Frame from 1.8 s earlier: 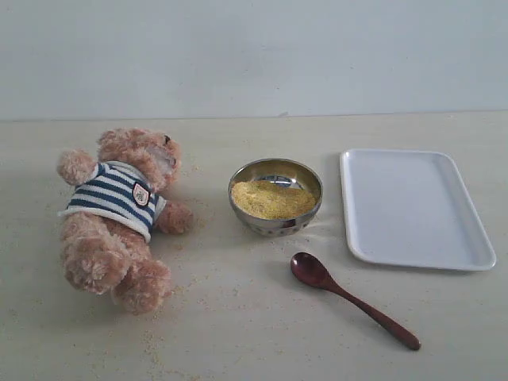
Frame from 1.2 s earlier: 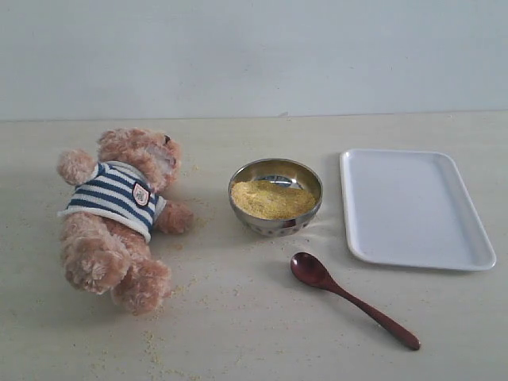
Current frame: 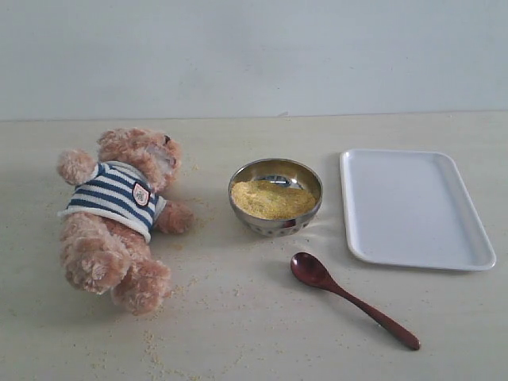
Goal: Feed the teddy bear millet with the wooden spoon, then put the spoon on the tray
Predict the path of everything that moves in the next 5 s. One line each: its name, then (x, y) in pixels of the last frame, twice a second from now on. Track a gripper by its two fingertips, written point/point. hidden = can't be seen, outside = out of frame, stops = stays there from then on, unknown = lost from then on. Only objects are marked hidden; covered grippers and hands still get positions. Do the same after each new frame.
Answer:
teddy bear in striped shirt: (121, 216) (121, 216) (121, 216) (121, 216) (120, 216) (123, 214) (126, 209) (113, 217) (95, 251) (84, 252) (81, 249)
robot's left gripper: outside (7, 122)/(53, 106) (40, 170)/(85, 164) (57, 194)/(102, 193) (75, 196)/(117, 193) (93, 214)/(129, 208) (115, 205)/(131, 202) (93, 201)/(111, 202) (71, 247)/(90, 247) (45, 261)/(64, 264) (44, 260)/(64, 263)

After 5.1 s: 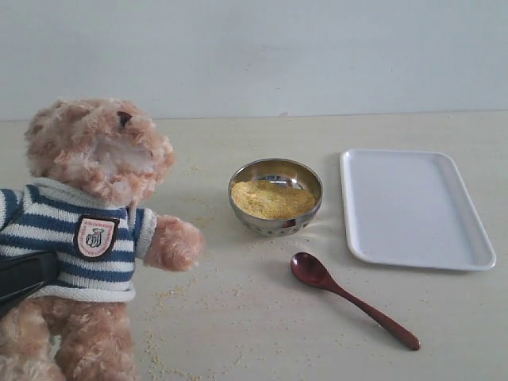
teddy bear in striped shirt: (81, 248) (78, 247) (76, 246) (76, 248) (71, 246) stops
dark wooden spoon: (349, 298) (349, 298) (349, 298) (349, 298) (349, 298) (349, 298) (349, 298) (349, 298) (345, 300) (348, 279) (361, 226)
robot's left gripper: (44, 260)/(64, 263) (42, 259)/(62, 261) (40, 258)/(60, 260) (39, 259)/(60, 263) (33, 256)/(55, 261) (33, 256)/(55, 261) (33, 256)/(55, 261) (32, 255)/(53, 260) (32, 255)/(53, 260) (32, 255)/(53, 260) (31, 252)/(53, 256)
robot's right gripper: outside outside (476, 208)/(478, 207) (376, 276)/(404, 252) (356, 287)/(391, 260) (353, 321)/(383, 292) (347, 320)/(376, 291) (366, 323)/(396, 296) (360, 338)/(390, 311) (368, 339)/(377, 329) (384, 296)/(394, 285)

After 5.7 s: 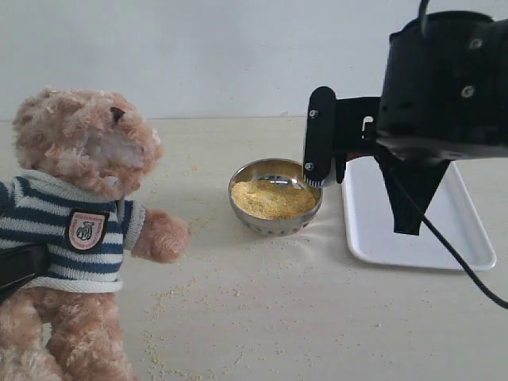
teddy bear in striped shirt: (71, 240) (71, 240) (71, 240) (71, 240) (71, 240) (71, 240) (71, 240) (71, 240) (71, 240) (76, 236) (87, 226)
dark wooden spoon: (379, 151) (354, 172) (333, 187) (321, 196) (314, 192) (314, 187) (313, 186) (307, 182) (286, 174) (272, 168) (268, 166)
robot's left gripper: (33, 250)/(54, 254) (33, 249)/(54, 254) (33, 249)/(54, 254) (32, 249)/(53, 253) (32, 249)/(53, 253) (32, 249)/(53, 253) (32, 249)/(53, 254) (32, 249)/(54, 254) (33, 249)/(54, 254) (43, 267)/(62, 264) (53, 259)/(72, 256)
robot's right gripper: (407, 161)/(408, 146) (372, 171)/(371, 157) (350, 175)/(348, 162) (346, 201)/(344, 188) (328, 191)/(329, 178) (341, 192)/(341, 178) (333, 209)/(337, 197) (327, 197)/(334, 185) (316, 183)/(326, 171) (286, 201)/(294, 186) (296, 191)/(304, 176)

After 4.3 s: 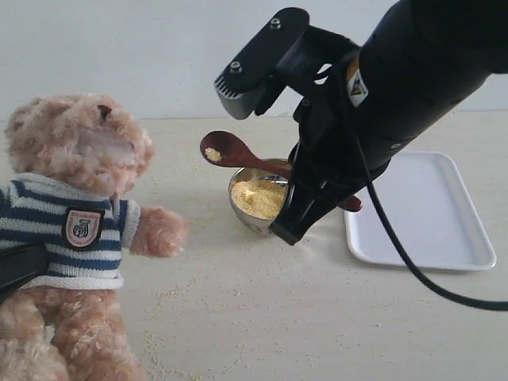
teddy bear in striped shirt: (71, 240) (83, 230) (94, 220) (109, 215) (121, 233) (124, 244) (124, 244) stops
dark wooden spoon: (274, 168) (270, 166) (266, 165) (261, 162) (254, 154) (246, 139) (240, 121) (236, 105) (233, 88) (243, 104) (306, 113)
robot's left gripper: (32, 255)/(52, 254) (60, 279)/(79, 276) (49, 212)/(70, 208) (104, 208)/(119, 203) (117, 220)/(129, 216) (122, 232)/(132, 228) (127, 229)/(136, 225) (130, 225)/(138, 221) (128, 228)/(136, 223) stops
robot's right gripper: (299, 193)/(308, 180) (298, 203)/(306, 187) (294, 186)/(302, 171) (289, 183)/(297, 168) (288, 167)/(296, 151) (276, 175)/(279, 159) (249, 149)/(244, 133) (270, 83)/(263, 66) (276, 87)/(269, 69) (284, 115)/(281, 97) (330, 116)/(339, 98)

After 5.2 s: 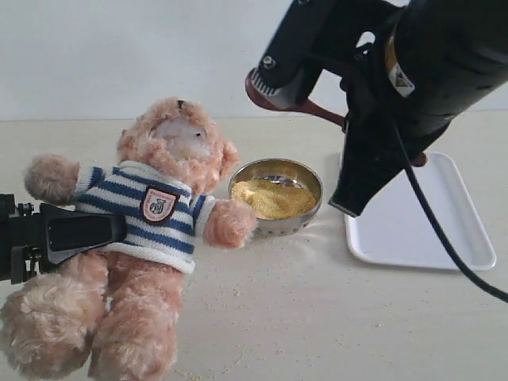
teddy bear in striped shirt: (125, 240) (125, 247) (124, 253) (120, 259) (120, 259) (120, 259) (120, 259) (120, 258) (121, 256) (124, 253) (124, 252)
dark wooden spoon: (331, 117) (338, 145) (345, 174) (334, 176) (330, 185) (323, 187) (321, 178) (318, 181) (313, 169) (293, 152) (242, 161)
robot's left gripper: (126, 229)/(135, 225) (125, 235)/(134, 231) (123, 239)/(133, 236) (116, 247)/(128, 244) (115, 246)/(127, 244) (115, 246)/(127, 244) (115, 246)/(127, 244) (115, 246)/(127, 244) (119, 244)/(130, 242) stops
robot's right gripper: (362, 144)/(370, 128) (397, 187)/(401, 173) (374, 189)/(374, 176) (363, 184)/(362, 171) (356, 191)/(355, 179) (350, 200)/(350, 188) (347, 190)/(349, 177) (333, 195)/(336, 183) (343, 190)/(349, 177) (331, 178)/(338, 164) (280, 188)/(287, 174)

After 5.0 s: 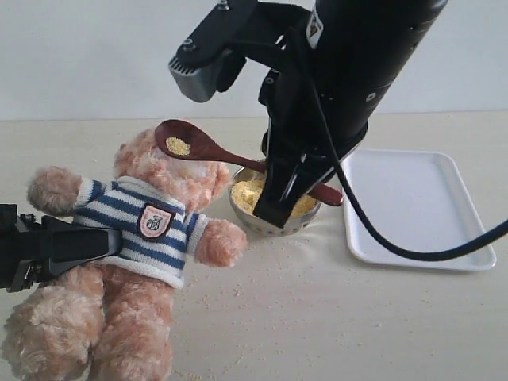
dark wooden spoon: (242, 161) (246, 169) (241, 160) (242, 150) (239, 134) (233, 123) (250, 119) (296, 136) (338, 133) (356, 139) (366, 156)
robot's left gripper: (119, 241)/(131, 238) (124, 238)/(134, 235) (126, 237)/(135, 234) (128, 235)/(137, 232) (131, 233)/(138, 230) (131, 233)/(138, 230) (131, 232)/(139, 229) (132, 234)/(139, 232) stops
robot's right gripper: (280, 188)/(287, 174) (278, 194)/(285, 180) (275, 185)/(280, 171) (266, 168)/(266, 152) (269, 123)/(266, 106) (293, 141)/(290, 125) (304, 111)/(306, 92) (342, 170)/(345, 153) (353, 180)/(361, 167) (355, 198)/(362, 187) (403, 184)/(409, 173)

